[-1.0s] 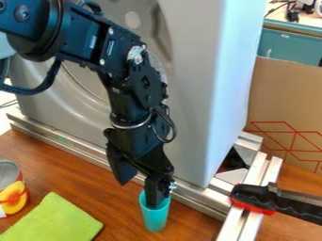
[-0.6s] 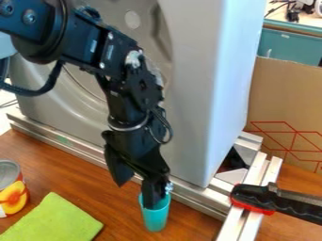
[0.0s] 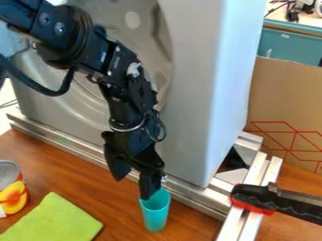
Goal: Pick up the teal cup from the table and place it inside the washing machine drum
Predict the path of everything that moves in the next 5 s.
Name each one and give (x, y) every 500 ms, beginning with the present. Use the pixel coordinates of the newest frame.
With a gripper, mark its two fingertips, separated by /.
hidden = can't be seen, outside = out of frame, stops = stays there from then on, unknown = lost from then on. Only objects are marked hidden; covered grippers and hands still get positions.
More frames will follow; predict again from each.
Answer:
teal cup: (155, 209) (155, 209) (153, 210) (151, 210) (146, 205) (134, 149) (120, 110) (111, 86) (118, 78) (123, 76) (125, 77)
black robot gripper: (119, 180)/(145, 199) (122, 186)/(147, 203) (127, 194)/(145, 206) (132, 203)/(143, 208) (131, 201)/(139, 203) (116, 146)/(125, 147) (104, 109)/(112, 109) (97, 87)/(105, 86) (105, 79)/(113, 77) (110, 80)/(118, 75) (108, 84)/(122, 77)

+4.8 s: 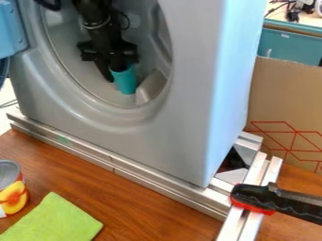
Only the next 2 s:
teal cup: (124, 76) (124, 78) (118, 80) (115, 81) (115, 81)
black robot gripper: (111, 82)/(119, 76) (100, 84)/(123, 78) (81, 79)/(110, 77) (57, 99)/(89, 104) (30, 138)/(62, 149)

